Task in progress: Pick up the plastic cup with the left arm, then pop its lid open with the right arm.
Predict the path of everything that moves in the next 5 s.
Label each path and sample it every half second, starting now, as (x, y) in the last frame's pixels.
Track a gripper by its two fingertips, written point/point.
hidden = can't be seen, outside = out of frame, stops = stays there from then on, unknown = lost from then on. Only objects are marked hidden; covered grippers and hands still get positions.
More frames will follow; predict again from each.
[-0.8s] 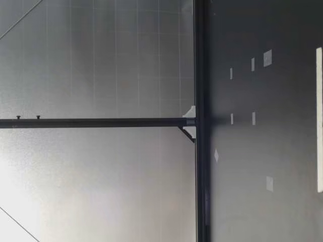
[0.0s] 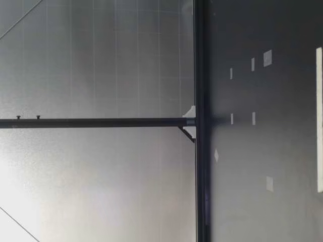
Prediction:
right gripper: outside (157, 14)/(153, 18) (235, 55)/(221, 55) (281, 80)/(262, 77) outside outside outside outside outside outside outside

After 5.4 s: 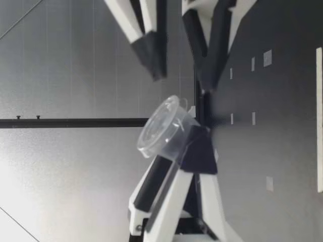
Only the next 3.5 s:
clear plastic cup: (172, 133) (178, 130) (180, 130) (182, 130) (184, 130) stops
clear plastic lid: (158, 126) (139, 130) hidden hidden hidden hidden hidden hidden
left gripper: (201, 128)/(184, 126) (210, 124)/(190, 124) (213, 124)/(192, 123) (215, 124)/(193, 123) (217, 124)/(195, 123) stops
right gripper: (160, 79)/(207, 91) (69, 72)/(130, 94) (93, 68)/(132, 90) (117, 64)/(135, 85) (136, 61)/(137, 81) stops

